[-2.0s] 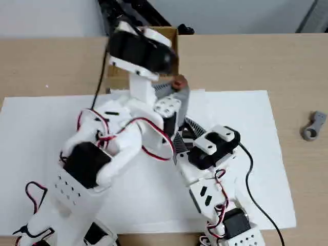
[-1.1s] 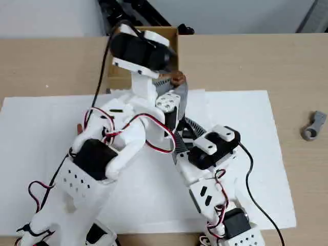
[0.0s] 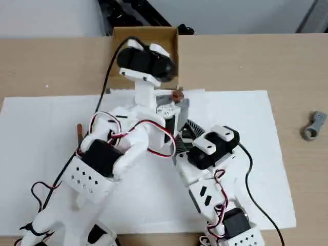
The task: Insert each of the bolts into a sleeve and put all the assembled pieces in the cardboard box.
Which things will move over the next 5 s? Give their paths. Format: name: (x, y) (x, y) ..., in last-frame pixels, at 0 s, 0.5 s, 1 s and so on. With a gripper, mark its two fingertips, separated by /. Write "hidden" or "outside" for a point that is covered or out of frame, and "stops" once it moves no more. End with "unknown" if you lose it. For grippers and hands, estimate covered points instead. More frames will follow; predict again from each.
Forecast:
copper bolt: (177, 104) (180, 118) (186, 86) (180, 51) (169, 57) (168, 59) (170, 63) stops
black sleeve: (180, 125) (180, 122) (187, 88) (182, 52) hidden hidden (170, 61) stops
left gripper: (170, 97)/(187, 99) (154, 96)/(180, 100) (115, 82)/(126, 83) (87, 106)/(96, 108) (78, 115)/(87, 116) (78, 116)/(87, 117) (68, 116)/(83, 113) (67, 118)/(82, 111) (69, 121)/(83, 112) (68, 119)/(82, 108) (72, 123)/(85, 112)
right gripper: (175, 127)/(187, 120) (173, 126)/(186, 119) (180, 89)/(193, 85) (174, 56)/(185, 52) (164, 50)/(175, 53) (162, 49)/(177, 53) (164, 58)/(178, 56) (179, 63)/(192, 60) (199, 71)/(211, 70) (197, 75)/(209, 74) (198, 75)/(209, 74)

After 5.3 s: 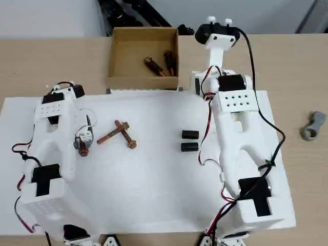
copper bolt: (82, 140) (73, 128) (81, 133) (85, 138) (86, 140) (85, 139) (85, 137) (85, 136) (86, 136) (87, 137) (88, 141)
left gripper: (75, 126)/(87, 115) (70, 121)/(79, 122) (71, 131)/(76, 136) (70, 137)/(74, 145) (68, 137)/(78, 145) (68, 136)/(83, 138) (71, 140)/(83, 132) (72, 143)/(83, 129) (74, 145)/(84, 131) (77, 144)/(85, 134) (79, 140)/(85, 135)

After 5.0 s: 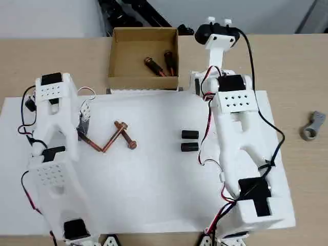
copper bolt: (88, 141) (64, 104) (62, 109) (61, 113) (61, 113) (61, 113) (60, 107) (67, 84) (91, 55) (127, 38) (177, 64)
black sleeve: hidden (224, 136) (224, 136) (224, 136) (224, 136) (224, 136) hidden (250, 121) (225, 117) (191, 113) (187, 114)
left gripper: (79, 140)/(85, 135) (55, 96)/(64, 93) (55, 97)/(64, 95) (55, 97)/(64, 96) (55, 97)/(64, 96) (55, 97)/(64, 96) (53, 90)/(63, 89) (61, 73)/(72, 73) (84, 48)/(97, 48) (120, 30)/(134, 31) (172, 55)/(185, 57)
right gripper: (198, 75)/(210, 74) (201, 91)/(215, 91) (210, 113)/(227, 114) (215, 128)/(233, 130) (216, 133)/(232, 134) (217, 136)/(231, 137) (226, 120)/(238, 120) (236, 119)/(252, 117) (215, 121)/(232, 117) (182, 115)/(198, 112) (178, 117)/(194, 114)

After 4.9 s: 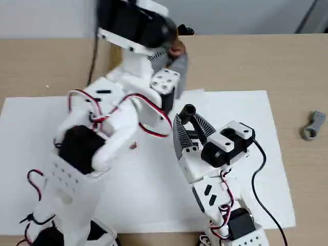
copper bolt: (176, 60) (182, 77) (186, 88) (184, 92) (177, 90) (176, 89) (174, 90) (174, 92) (172, 104) (170, 121) (172, 114)
black sleeve: (187, 114) (186, 117) (186, 119) hidden (173, 129) (173, 129) (173, 129) (172, 129) (171, 128) hidden (172, 117)
left gripper: (171, 52)/(183, 53) (178, 69)/(190, 72) (181, 81)/(194, 85) (179, 85)/(191, 89) (172, 84)/(184, 87) (170, 83)/(182, 86) (169, 84)/(180, 86) (169, 86)/(181, 88) (167, 98)/(178, 101) (160, 114)/(176, 120) (143, 112)/(163, 120)
right gripper: (178, 116)/(195, 113) (178, 120)/(193, 116) (175, 125)/(187, 119) (167, 132)/(179, 123) (167, 132)/(179, 123) (166, 132)/(178, 122) (166, 132)/(178, 122) (165, 132)/(177, 122) (165, 133)/(177, 123) (166, 133)/(178, 124) (166, 119)/(179, 110)

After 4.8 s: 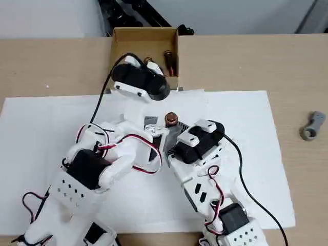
copper bolt: (171, 126) (173, 96) (174, 77) hidden hidden hidden (161, 74) stops
black sleeve: (171, 129) (173, 99) (174, 81) hidden hidden hidden (159, 75) stops
copper bolt: hidden hidden (115, 137) (115, 137) (115, 137) (115, 137) (115, 137) (115, 136) (115, 136) (110, 132) (93, 125)
left gripper: (156, 117)/(179, 127) (123, 105)/(139, 110) (89, 102)/(100, 104) (68, 111)/(79, 112) (72, 116)/(85, 117) (88, 122)/(111, 124) (114, 128)/(133, 135) (113, 129)/(131, 139) (113, 129)/(127, 142) (108, 127)/(116, 132) (92, 117)/(100, 122)
right gripper: (166, 132)/(179, 123) (166, 99)/(180, 91) (162, 69)/(176, 63) (155, 60)/(167, 56) (153, 72)/(165, 69) (157, 71)/(173, 68) (179, 68)/(194, 66) (187, 75)/(202, 74) (194, 81)/(209, 82) (195, 86)/(209, 86) (197, 112)/(210, 104)

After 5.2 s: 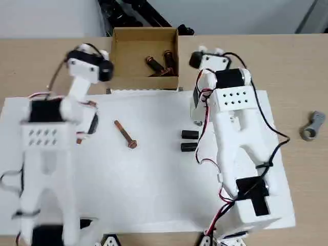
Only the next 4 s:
copper bolt: (86, 122) (78, 139) (75, 139) (75, 139) (75, 139) (75, 139) (78, 135) (94, 111) (109, 86)
black sleeve: (190, 134) (190, 134) (190, 134) hidden hidden hidden hidden hidden (165, 119)
left gripper: (85, 114)/(94, 117) (74, 138)/(84, 140) (71, 138)/(81, 140) (71, 138)/(81, 140) (71, 138)/(81, 140) (71, 138)/(81, 140) (74, 133)/(84, 135) (89, 108)/(99, 109) (103, 82)/(113, 84)
right gripper: (197, 122)/(211, 111) (192, 132)/(199, 116) (187, 139)/(193, 123) (187, 142)/(191, 128) (187, 135)/(190, 126) (187, 129)/(193, 120) (194, 128)/(205, 120) (178, 125)/(191, 118) (163, 122)/(177, 116)

